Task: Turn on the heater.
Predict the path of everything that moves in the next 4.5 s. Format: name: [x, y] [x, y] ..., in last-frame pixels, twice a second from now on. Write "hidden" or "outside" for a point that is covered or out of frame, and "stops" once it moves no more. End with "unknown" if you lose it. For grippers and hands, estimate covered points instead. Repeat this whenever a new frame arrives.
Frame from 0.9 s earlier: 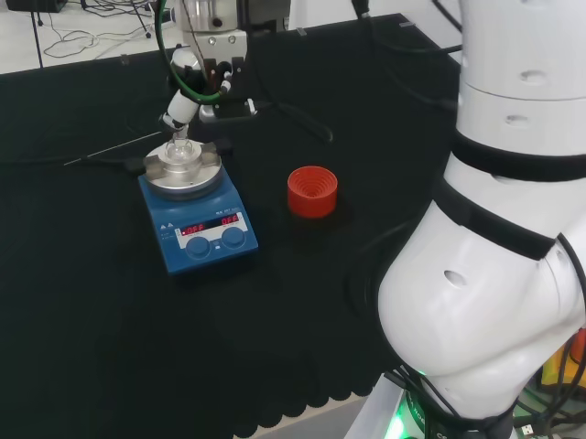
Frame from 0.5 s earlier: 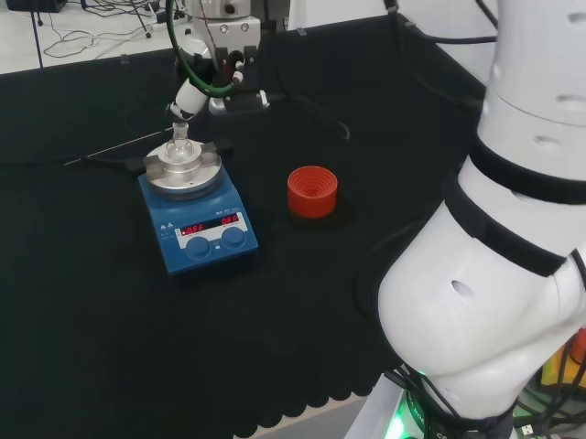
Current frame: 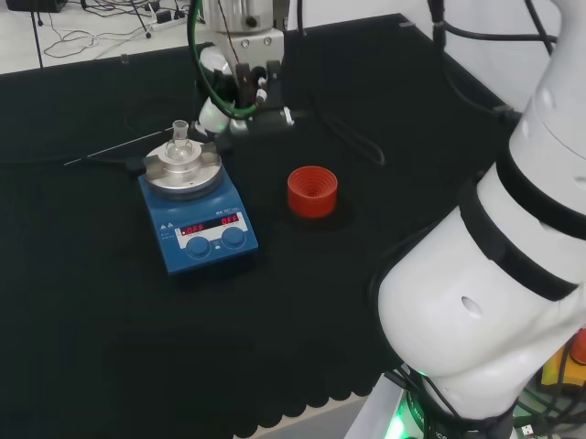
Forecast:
robot's hand: [211, 118] [234, 172] [244, 204] [233, 229] [223, 241] [225, 247] [227, 249] [228, 250] [228, 251] [228, 243]

